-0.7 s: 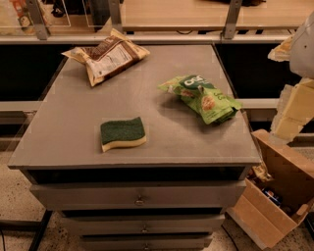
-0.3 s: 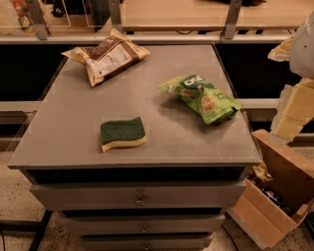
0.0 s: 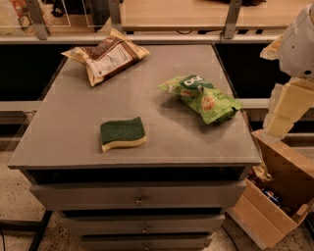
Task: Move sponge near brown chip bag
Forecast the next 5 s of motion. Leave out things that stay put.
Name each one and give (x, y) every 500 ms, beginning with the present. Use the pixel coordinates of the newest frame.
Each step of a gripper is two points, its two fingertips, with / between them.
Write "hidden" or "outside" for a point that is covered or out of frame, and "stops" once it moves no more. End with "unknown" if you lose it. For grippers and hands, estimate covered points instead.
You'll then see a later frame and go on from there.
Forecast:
green and yellow sponge: (123, 134) (123, 134) (123, 134) (123, 134) (123, 134) (123, 134) (123, 134) (122, 132) (123, 130) (124, 127) (123, 107)
robot gripper with yellow fingers: (269, 140)/(262, 56) (235, 133)/(225, 55) (202, 132)/(185, 59) (172, 139)/(150, 69) (148, 156)/(126, 88) (139, 156)/(118, 95) (130, 156)/(111, 102) (129, 145)/(121, 117) (130, 139)/(125, 118) (130, 136)/(127, 115) (130, 116)/(128, 96)

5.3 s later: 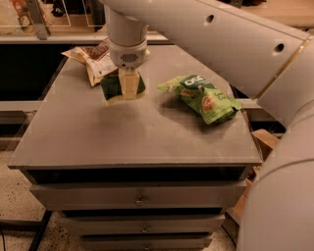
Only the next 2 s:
green and yellow sponge: (123, 88) (126, 70) (127, 58) stops
robot gripper with yellow fingers: (130, 98)/(128, 78) (132, 79)/(130, 60) (132, 68)/(130, 51) stops

